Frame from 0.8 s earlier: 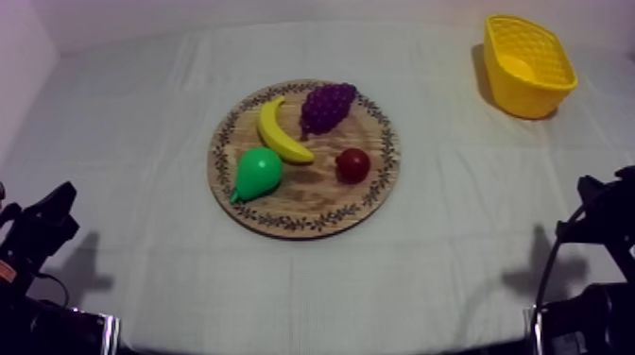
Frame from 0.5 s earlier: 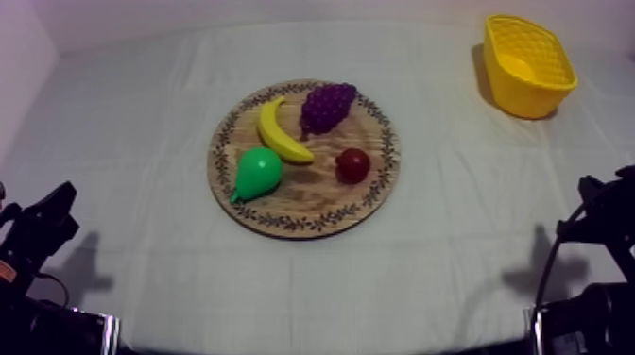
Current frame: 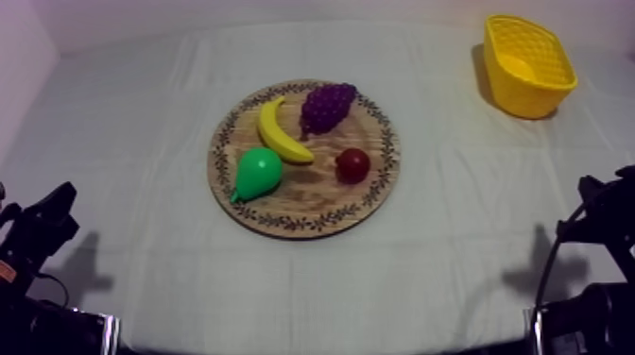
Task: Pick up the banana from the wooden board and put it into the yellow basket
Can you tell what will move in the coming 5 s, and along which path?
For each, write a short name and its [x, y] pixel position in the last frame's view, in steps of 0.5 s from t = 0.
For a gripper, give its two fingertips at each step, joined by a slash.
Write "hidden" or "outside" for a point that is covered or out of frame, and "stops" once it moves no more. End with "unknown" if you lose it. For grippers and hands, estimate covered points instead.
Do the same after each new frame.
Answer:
yellow banana: [278, 136] [278, 136] [278, 136] [278, 136] [278, 136] [278, 136] [278, 136] [278, 136] [278, 136] [284, 132] [342, 57]
robot's right gripper: [584, 181]/[585, 181] [579, 171]/[580, 171] [572, 84]/[573, 84] [475, 1]/[476, 1] [346, 39]/[347, 38] [286, 66]/[287, 65] [245, 112]/[295, 96] [239, 134]/[291, 116] [250, 137]/[290, 123] [267, 129]/[284, 122] [324, 49]/[342, 46]

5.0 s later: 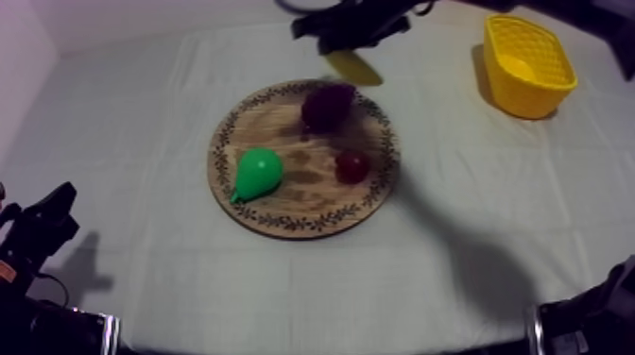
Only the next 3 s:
yellow banana: [342, 57] [450, 26] [506, 21] [516, 48] [518, 68] [519, 73] [520, 74]
robot's right gripper: [324, 49]/[342, 46] [437, 4]/[454, 7] [497, 4]/[511, 9] [513, 16]/[533, 26] [530, 10]/[555, 21] [557, 33]/[561, 35] [592, 142]/[592, 142]

